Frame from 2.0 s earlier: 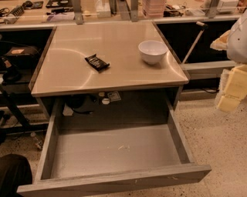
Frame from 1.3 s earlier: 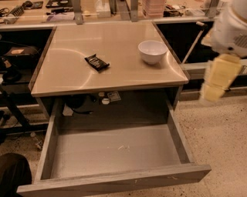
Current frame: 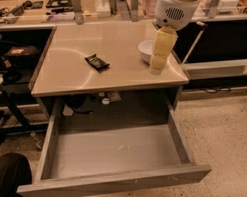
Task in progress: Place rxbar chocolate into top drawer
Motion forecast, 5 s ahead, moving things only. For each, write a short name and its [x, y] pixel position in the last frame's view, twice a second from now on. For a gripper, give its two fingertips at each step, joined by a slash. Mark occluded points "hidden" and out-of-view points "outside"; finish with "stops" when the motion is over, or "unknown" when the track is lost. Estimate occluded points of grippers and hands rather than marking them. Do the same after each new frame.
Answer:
robot gripper with yellow fingers: [155, 72]/[164, 44] [141, 68]/[152, 42] [120, 63]/[133, 40] [114, 63]/[129, 40] [97, 62]/[116, 39] [84, 61]/[106, 37] [81, 60]/[106, 36] [82, 61]/[109, 39] [83, 63]/[110, 42] [81, 64]/[109, 43] [79, 66]/[107, 46]

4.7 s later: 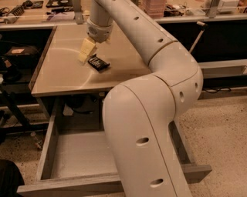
robot gripper with yellow fingers: [81, 64]/[108, 43] [78, 67]/[106, 47] [77, 68]/[105, 49] [78, 69]/[106, 51] [78, 70]/[106, 52] [80, 71]/[108, 54] [85, 71]/[108, 56] [90, 71]/[106, 58] [90, 71]/[104, 59] [91, 70]/[101, 60] [91, 70]/[100, 61]

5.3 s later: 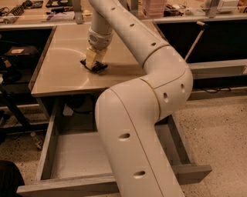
black rxbar chocolate bar: [94, 64] [104, 63] [107, 68] [108, 72] [108, 77] [112, 96] [112, 97] [110, 103] [110, 110] [109, 118] [108, 126]
robot gripper with yellow fingers: [90, 70]/[100, 60] [99, 68]/[108, 60] [102, 73]/[111, 64] [102, 77]/[112, 67] [102, 82]/[112, 73] [106, 101]/[116, 91] [105, 104]/[116, 93] [104, 109]/[115, 99] [103, 116]/[114, 107] [102, 123]/[113, 115] [101, 130]/[112, 123]

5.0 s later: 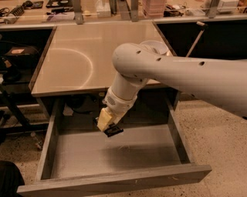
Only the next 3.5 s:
black rxbar chocolate bar: [108, 126] [105, 136] [105, 140] [105, 142] [107, 145] [107, 145] [110, 144] [110, 148]
robot gripper with yellow fingers: [101, 130]/[112, 123] [98, 140]/[109, 133] [98, 144]/[110, 137] [98, 147]/[110, 140] [100, 149]/[112, 142] [100, 149]/[112, 142] [103, 149]/[116, 141] [91, 149]/[126, 139]

